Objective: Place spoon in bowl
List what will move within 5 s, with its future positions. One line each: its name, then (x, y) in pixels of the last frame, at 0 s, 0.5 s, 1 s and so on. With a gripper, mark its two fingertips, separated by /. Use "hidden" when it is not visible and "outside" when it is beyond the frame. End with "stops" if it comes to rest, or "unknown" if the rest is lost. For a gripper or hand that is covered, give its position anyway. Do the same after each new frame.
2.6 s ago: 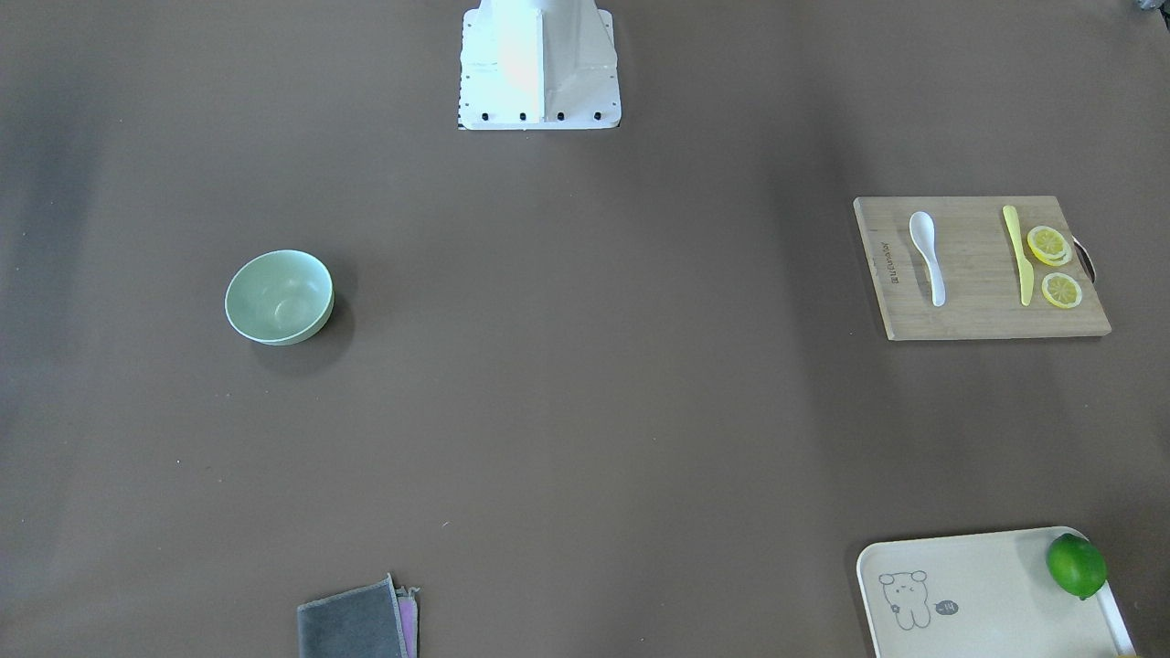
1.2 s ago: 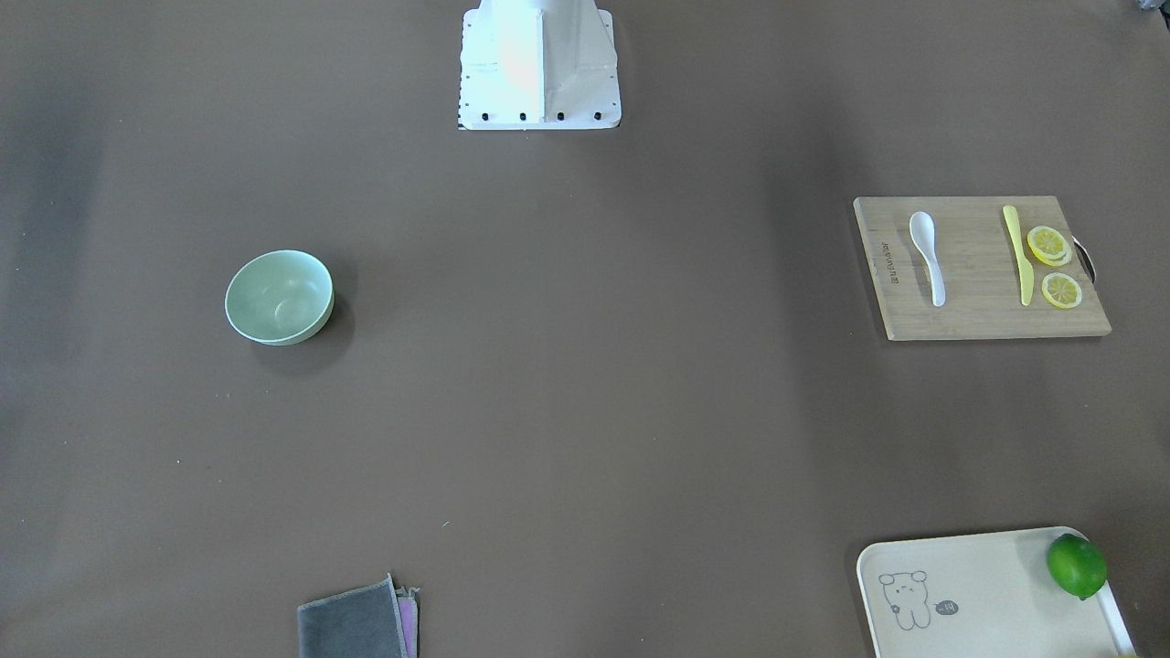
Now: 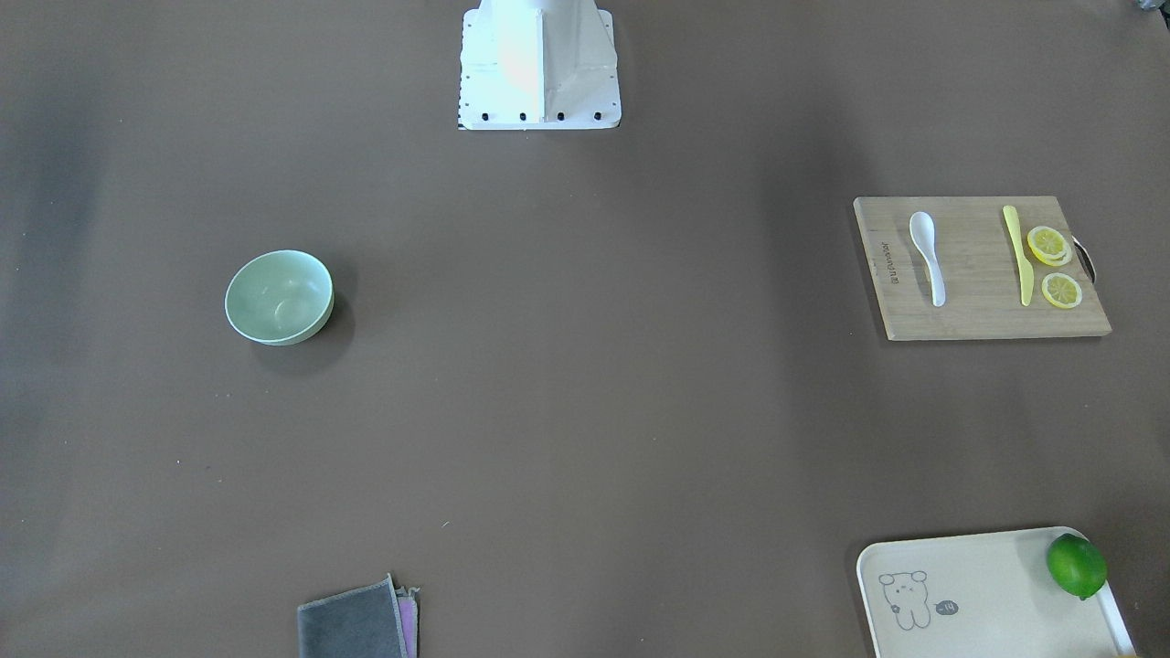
pale green bowl: (280, 298) (280, 298) (280, 298) (280, 298) (280, 298) (284, 297) (360, 285) (437, 273) (494, 264) (507, 261) (521, 258)
robot's left gripper: outside outside outside/(1114, 208) (1137, 224)/(1077, 210) (1123, 224)/(1065, 212) (1106, 226)/(1049, 218) (1064, 229)/(1009, 231) (1007, 244)/(958, 247) (973, 263)/(930, 265) (957, 271)/(918, 272) (949, 275)/(921, 275)
robot's right gripper: outside (11, 255)/outside (135, 269)/(70, 288) (232, 281)/(175, 295) (254, 297)/(206, 307) (250, 302)/(237, 304) (288, 302)/(285, 302) (405, 284)/(402, 284) (460, 267)/(457, 268) (477, 267)/(474, 267) (482, 266)/(480, 266)

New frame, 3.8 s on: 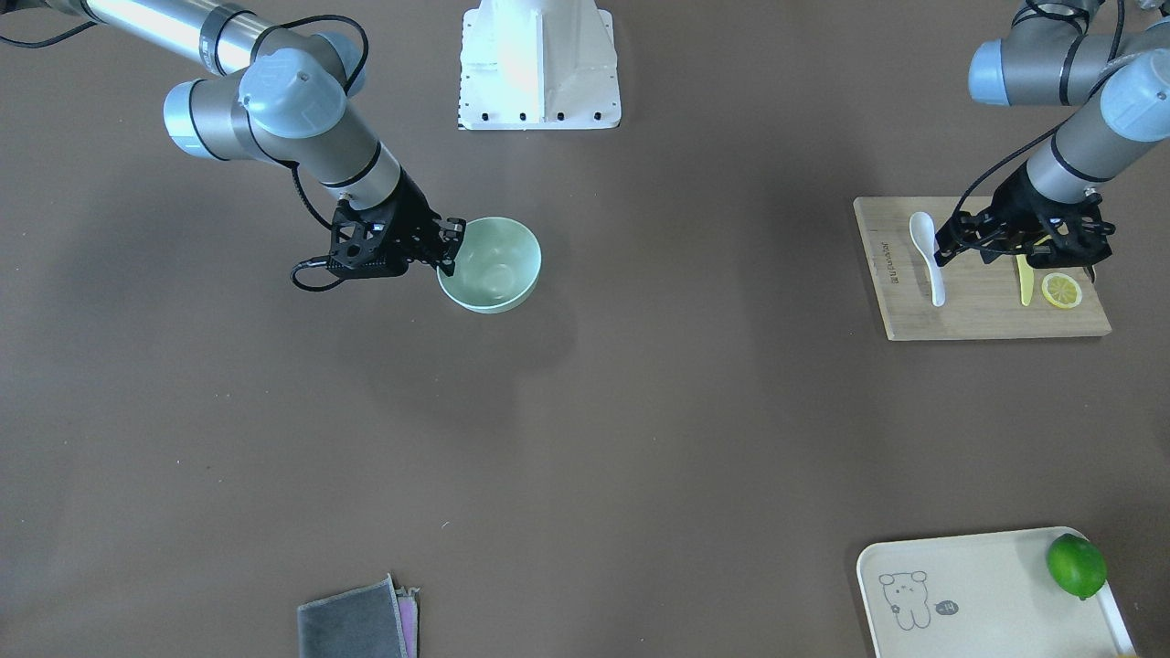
pale green bowl: (490, 265) (503, 262) (517, 259) (526, 258) (530, 259) stops
white spoon: (929, 254) (929, 254) (929, 254) (929, 254) (915, 255) (884, 257) (853, 259) (717, 266) (579, 272) (567, 277) (555, 282)
robot's left gripper: (982, 260)/(938, 262) (961, 270)/(920, 271) (951, 274)/(919, 274) (946, 275)/(923, 276) (943, 275)/(922, 276) (933, 276)/(922, 276) (869, 281)/(858, 281) (706, 281)/(694, 281) (590, 296)/(578, 296) (571, 295)/(542, 297) (640, 276)/(572, 276)
robot's right gripper: (451, 270)/(449, 271) (474, 266)/(471, 266) (481, 267)/(478, 267) (487, 265)/(484, 266) (494, 264)/(479, 265) (501, 261)/(443, 267) (363, 298)/(301, 305) (185, 312)/(118, 322) (104, 307)/(34, 317) (90, 306)/(19, 316) (56, 309)/outside

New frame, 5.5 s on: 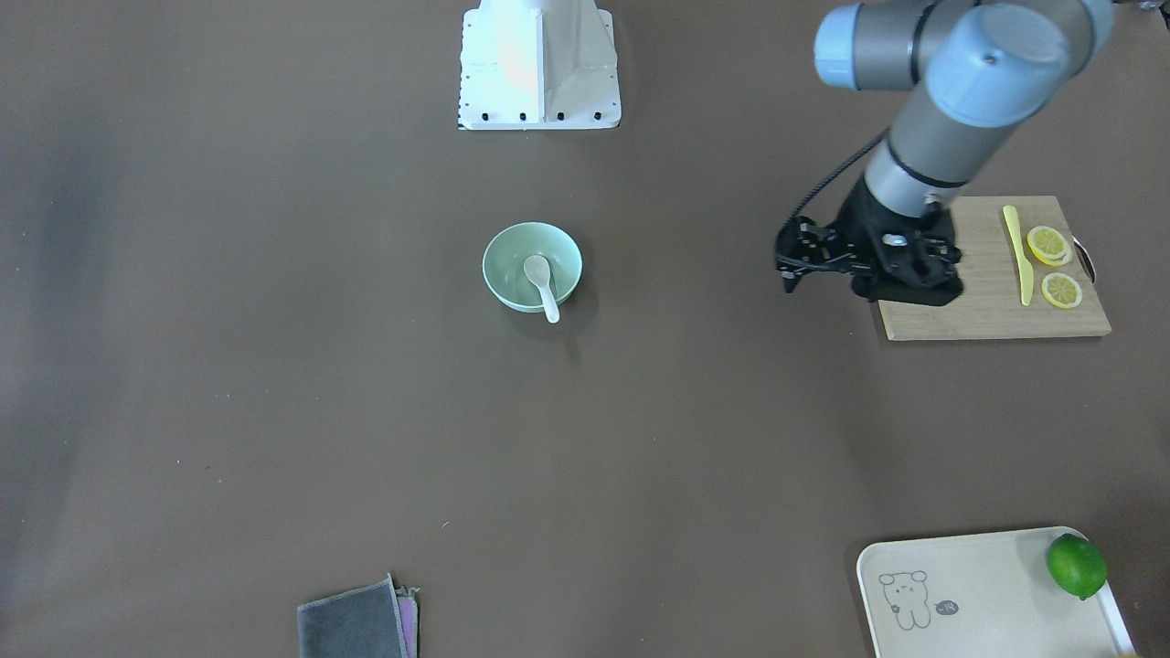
robot's left gripper: (862, 296)/(787, 287) (1148, 279)/(1064, 258) outside outside outside outside outside outside outside outside outside

